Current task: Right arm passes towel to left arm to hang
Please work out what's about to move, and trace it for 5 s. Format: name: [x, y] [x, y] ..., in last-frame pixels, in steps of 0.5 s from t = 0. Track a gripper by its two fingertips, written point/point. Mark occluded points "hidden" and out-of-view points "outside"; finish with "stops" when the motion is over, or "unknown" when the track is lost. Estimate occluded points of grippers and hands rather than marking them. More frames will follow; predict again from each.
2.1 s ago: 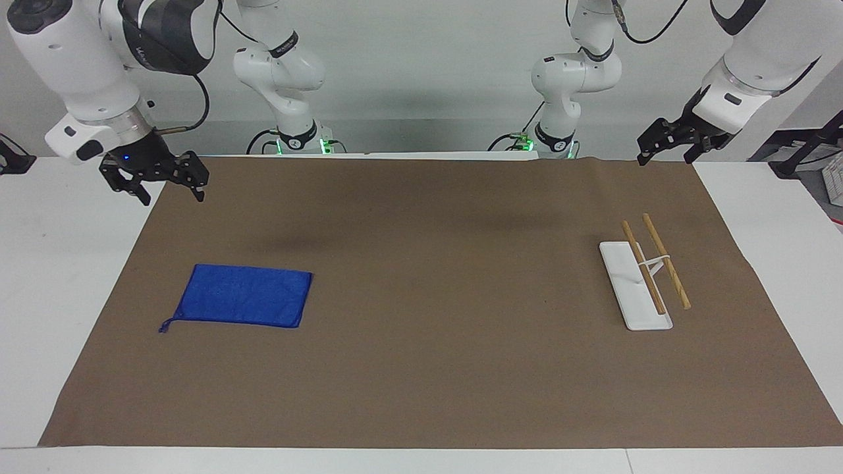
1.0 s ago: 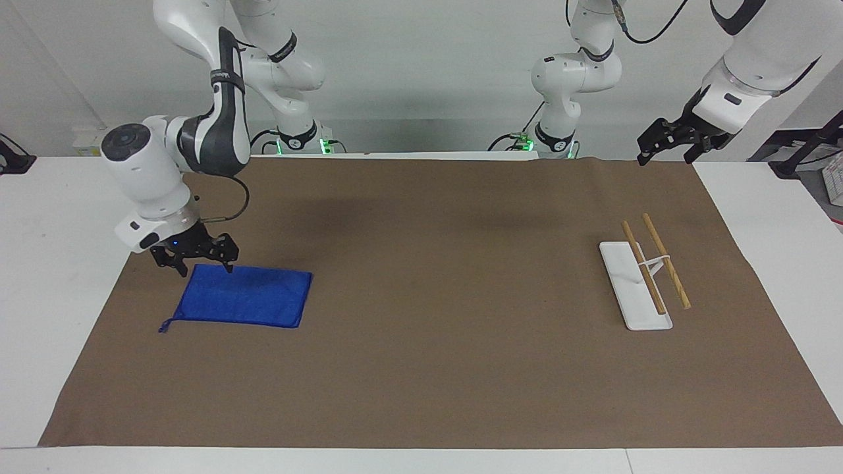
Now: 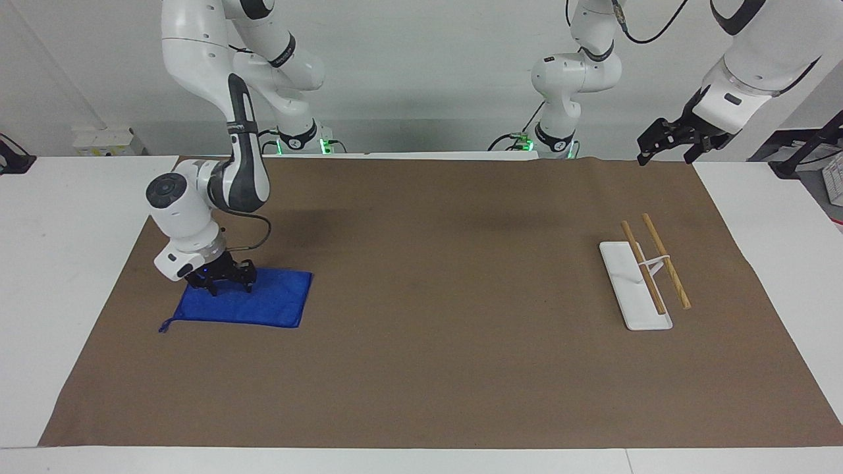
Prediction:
blue towel: [244, 295] [244, 294] [266, 276] [338, 236] [419, 217] [481, 206] [514, 195] [516, 190] [514, 192] [513, 195] [518, 212]
robot's left gripper: [643, 161]/[686, 159] [643, 161]/[686, 159] [643, 161]/[686, 159] [643, 161]/[686, 159] [632, 168]/[668, 162] [594, 202]/[598, 179] [560, 223]/[551, 192] [531, 235]/[527, 201] [517, 223]/[515, 209] [517, 217]/[517, 216] [519, 221]/[519, 219]
robot's right gripper: [216, 294]/[249, 290] [231, 294]/[235, 293] [247, 272]/[249, 272] [335, 221]/[337, 222] [400, 199]/[401, 200] [473, 187]/[473, 188] [505, 171]/[506, 172] [509, 167]/[510, 168] [509, 168]/[510, 169] [509, 168]/[509, 169] [498, 166]/[507, 178]

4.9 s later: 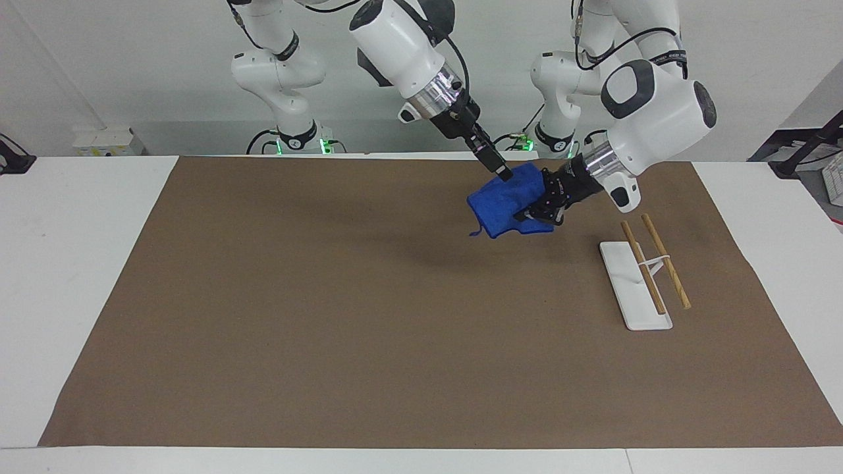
blue towel: [511, 203] [544, 246] [592, 275] [660, 272] [684, 270] [678, 271] [669, 271] [669, 275] [656, 280] stops
robot's left gripper: [518, 219]/[518, 217] [550, 246]/[549, 245] [605, 276]/[604, 275] [678, 277]/[677, 276] [726, 275]/[725, 274] [722, 273]/[721, 272] [711, 273]/[707, 270] [765, 268]/[728, 253] [815, 277]/[784, 252] [720, 252]/[738, 225] [626, 189]/[668, 184]
robot's right gripper: [502, 166]/[509, 176] [443, 199]/[471, 203] [275, 235]/[315, 233] [185, 189]/[230, 189] stops

